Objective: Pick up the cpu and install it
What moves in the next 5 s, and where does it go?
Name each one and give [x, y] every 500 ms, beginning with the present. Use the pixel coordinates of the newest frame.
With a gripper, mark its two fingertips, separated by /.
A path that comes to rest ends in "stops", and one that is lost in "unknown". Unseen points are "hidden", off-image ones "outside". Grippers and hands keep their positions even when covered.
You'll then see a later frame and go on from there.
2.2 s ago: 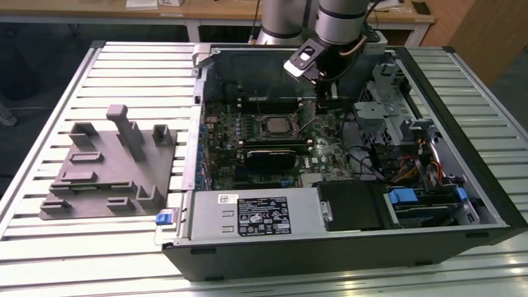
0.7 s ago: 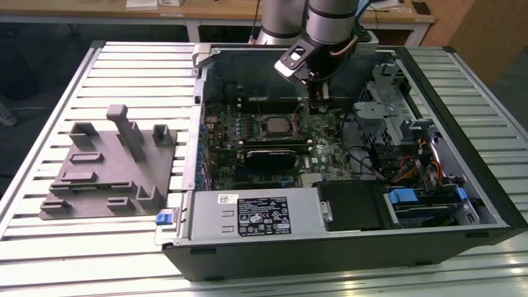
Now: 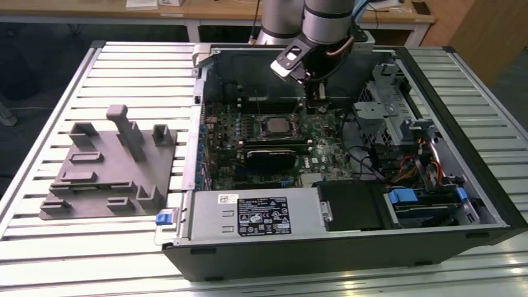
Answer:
metal CPU socket cover plate: [300, 114] [298, 114] [296, 114] [295, 115] [286, 121] [279, 125] stops
gripper: [309, 117]/[309, 117] [307, 117]/[307, 117] [304, 117]/[304, 117] [302, 117]/[302, 117] [300, 117]/[300, 117] [297, 117]/[297, 117] [294, 117]/[294, 117] [291, 118]/[291, 118] [288, 119]/[288, 119] [286, 120]/[286, 120] [285, 121]/[285, 121]

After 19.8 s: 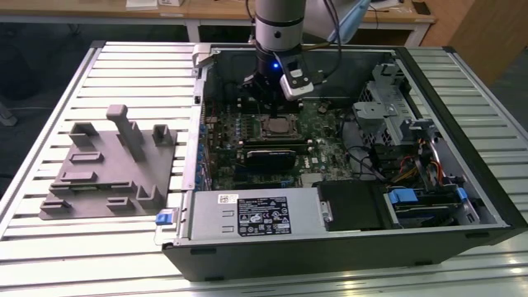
gripper: [274, 120]/[274, 120] [268, 120]/[268, 120] [262, 120]/[262, 120] [257, 120]/[257, 120] [255, 120]/[254, 120] [254, 119]/[254, 119] [254, 117]/[254, 117] [254, 115]/[254, 115] [254, 113]/[253, 113] [253, 110]/[252, 110] [252, 106]/[252, 106]

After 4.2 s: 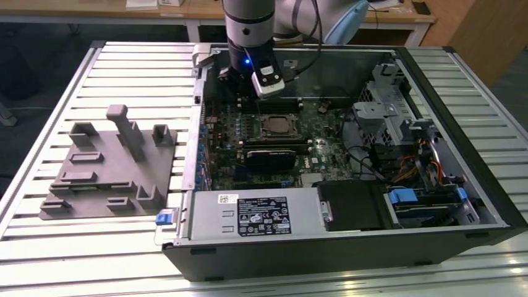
thin metal socket lever: [258, 105] [258, 105] [258, 105] [258, 105] [258, 105] [258, 105] [258, 105] [261, 106] [269, 108] [275, 110] [275, 110]
gripper: [253, 112]/[253, 112] [252, 109]/[252, 109] [252, 105]/[251, 105] [251, 103]/[251, 103] [251, 102]/[251, 102] [251, 101]/[251, 101] [251, 100]/[251, 100] [253, 100]/[253, 100] [261, 100]/[261, 100] [268, 100]/[267, 100] [268, 100]/[267, 100]

